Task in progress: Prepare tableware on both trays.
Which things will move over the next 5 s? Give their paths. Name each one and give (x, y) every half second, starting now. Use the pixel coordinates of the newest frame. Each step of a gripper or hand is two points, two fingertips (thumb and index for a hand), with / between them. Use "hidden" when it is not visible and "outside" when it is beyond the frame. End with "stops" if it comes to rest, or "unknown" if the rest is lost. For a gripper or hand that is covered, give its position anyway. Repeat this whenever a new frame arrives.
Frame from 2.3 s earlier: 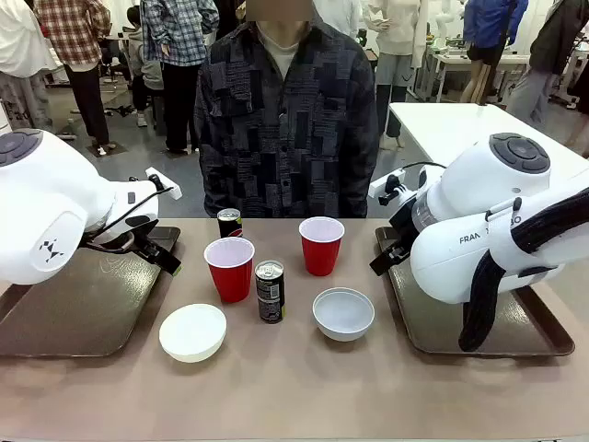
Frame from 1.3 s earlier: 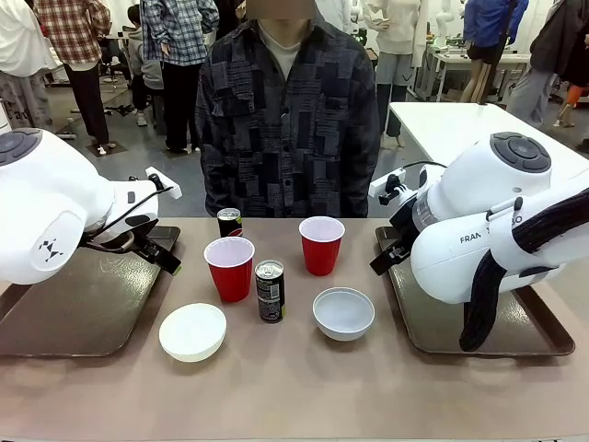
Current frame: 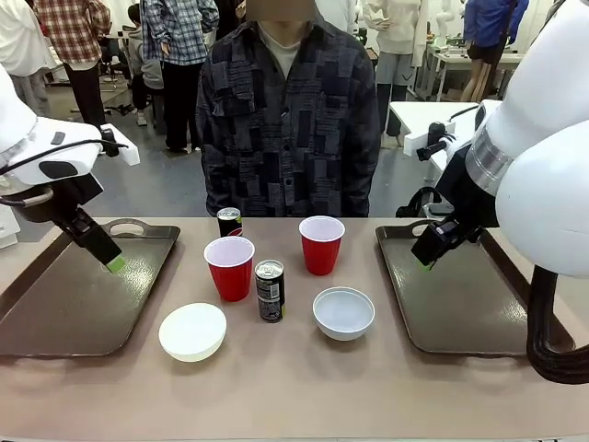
red plastic cup: (229, 269) (229, 269) (229, 269) (229, 269) (229, 269) (229, 269) (229, 269) (229, 269) (237, 241) (251, 196) (264, 150)
hand on the left: outside outside outside outside outside outside outside (215, 239)/(196, 272) (222, 216)/(215, 248) (234, 178)/(247, 208) (246, 140)/(279, 169)
robot's left gripper: (119, 268)/(89, 240) (120, 267)/(91, 245) (72, 227)/(57, 240) (11, 215)/outside outside stops
robot's right gripper: (466, 240)/(422, 265) (467, 255)/(425, 272) (523, 262)/(501, 244) (587, 258)/(572, 225) outside outside outside outside outside/(583, 239) (516, 260)/(466, 245) (441, 267)/(390, 263)

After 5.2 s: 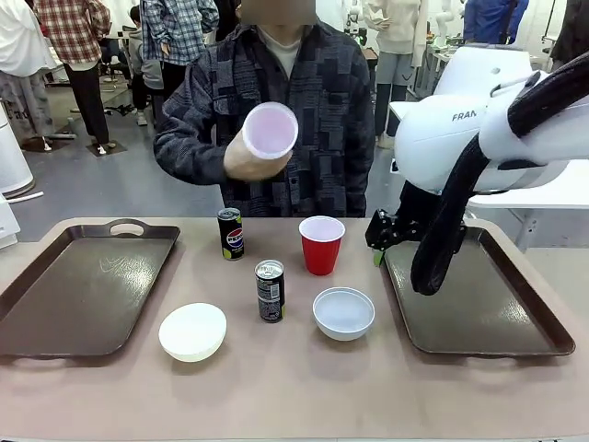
red plastic cup: (270, 132) (270, 113) (158, 182) (92, 242) (104, 251) stops
pale blue bowl: (343, 314) (343, 314) (343, 314) (343, 314) (345, 314) (349, 315) (351, 292) (378, 255) (429, 237) (465, 230) (467, 230)
hand on the left: (250, 124)/(292, 153) (248, 112)/(292, 136) (173, 161)/(133, 184) (121, 237)/(71, 248) (133, 248)/(85, 258) outside outside outside outside outside outside
hand on the right: outside outside outside outside outside outside outside outside outside (325, 215)/(354, 232) (317, 229)/(342, 244)
robot's right gripper: (427, 269)/(378, 264) (425, 267)/(377, 262) (401, 283)/(355, 281) (392, 306)/(353, 306) (383, 317)/(365, 317) (375, 316)/(374, 316) (380, 300)/(378, 300) (398, 248)/(396, 248) (459, 233)/(457, 233) (502, 227)/(500, 227) (496, 228)/(494, 228)

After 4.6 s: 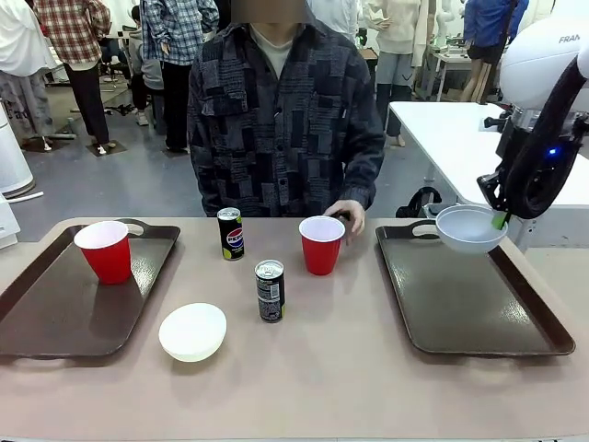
red plastic cup: (321, 245) (321, 245) (362, 232) (397, 228) (422, 237) (448, 245) stops
pale blue bowl: (471, 229) (466, 230) (464, 256) (471, 277) (490, 294) (509, 311) (466, 289) (452, 289) stops
hand on the right: (325, 215)/(354, 232) (315, 232)/(339, 247) (357, 223)/(380, 238) (391, 213)/(411, 224) (414, 202)/(425, 205) (437, 191)/(440, 186) outside outside outside outside outside
robot's right gripper: (501, 228)/(499, 228) (496, 229)/(494, 229) (493, 255)/(491, 255) (504, 280)/(501, 281) (556, 310)/(554, 311) (538, 301)/(536, 301) (490, 287)/(489, 287) (495, 278)/(461, 279) (496, 280)/(465, 280) (522, 269)/(477, 270) (536, 255)/(487, 254)

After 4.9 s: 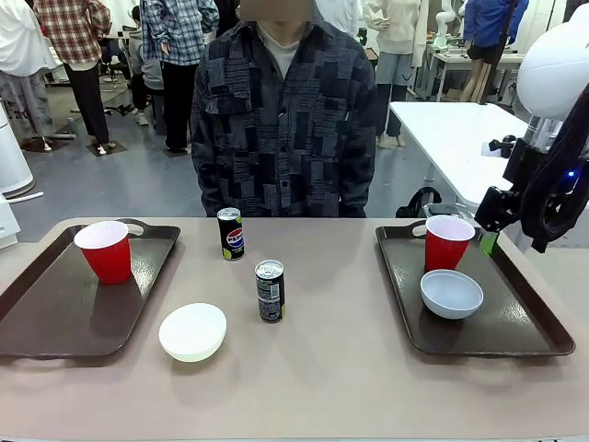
black soda can: (231, 234) (231, 234) (231, 234) (242, 207) (260, 162) (279, 117) (284, 113) (265, 132) (216, 169) (166, 206) hidden
hand on the left: outside (225, 192)/(204, 203) (239, 214)/(218, 224) (253, 199)/(243, 209) (263, 149)/(270, 161) (272, 99)/(297, 113) (275, 100)/(303, 111) (259, 124)/(279, 131) (219, 163)/(219, 166) (179, 202)/(158, 201) (172, 211)/(147, 209)
robot's left gripper: outside outside outside (24, 159)/outside (102, 227)/(60, 210) (137, 253)/(95, 237) (168, 273)/(124, 259) (171, 276)/(128, 262) (158, 276)/(115, 265) (141, 295)/(98, 279) (97, 302)/(51, 279)
robot's right gripper: (537, 252)/(488, 251) (535, 259)/(486, 258) (526, 263)/(480, 257) (571, 262)/(548, 225) outside stops

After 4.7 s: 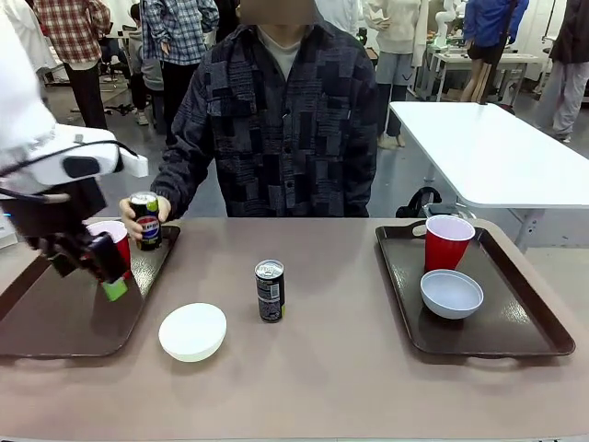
red plastic cup: (104, 251) (92, 253) (80, 255) (75, 256) stops
white bowl: (192, 332) (192, 332) (192, 332) (192, 332) (192, 332) (192, 332) (192, 332) (190, 328) (167, 297) (100, 277) (74, 274)
black soda can: (146, 221) hidden hidden hidden hidden hidden hidden hidden (130, 252) stops
hand on the left: (163, 218)/(133, 215) (178, 206)/(156, 205) (194, 194)/(179, 196) outside outside outside outside outside outside outside outside
hand on the right: outside outside outside outside outside outside outside outside (323, 214)/(329, 218) (275, 252)/(293, 279) (261, 271)/(275, 300)
robot's left gripper: (113, 297)/(69, 275) (104, 300)/(59, 280) (160, 315)/(117, 300) (173, 319)/(131, 306) (179, 337)/(139, 321) (180, 336)/(170, 332) (175, 333)/(174, 332) (173, 320)/(171, 319) (147, 293)/(145, 293) (80, 273)/(78, 272) (46, 275)/(44, 275)

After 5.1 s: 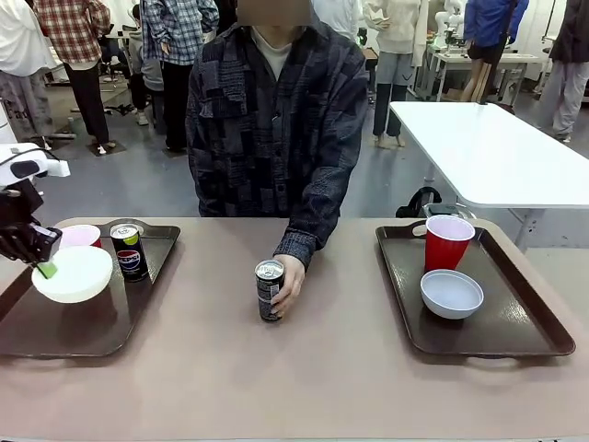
red plastic cup: (448, 245) (448, 245) (448, 245) (448, 245) (450, 245) (457, 244) (463, 245) stops
white bowl: (72, 274) (93, 287) (98, 301) stops
black soda can: (271, 291) (268, 218) (277, 98) (315, 149) (369, 202) (418, 241) (421, 248) stops
hand on the right: (260, 274)/(272, 301) (260, 208)/(271, 234) (291, 88)/(259, 98) (308, 141)/(307, 148) (350, 199)/(371, 202) (401, 247)/(427, 246) (398, 243)/(433, 232) (371, 224)/(384, 227) outside outside outside
robot's left gripper: (50, 275)/(48, 275) (73, 287)/(71, 287) (96, 297)/(58, 292) (92, 296)/(61, 291) (84, 286)/(40, 278) (67, 271)/(19, 263) (67, 271)/(19, 263) (67, 272)/(19, 263) (61, 223)/(31, 241) outside outside

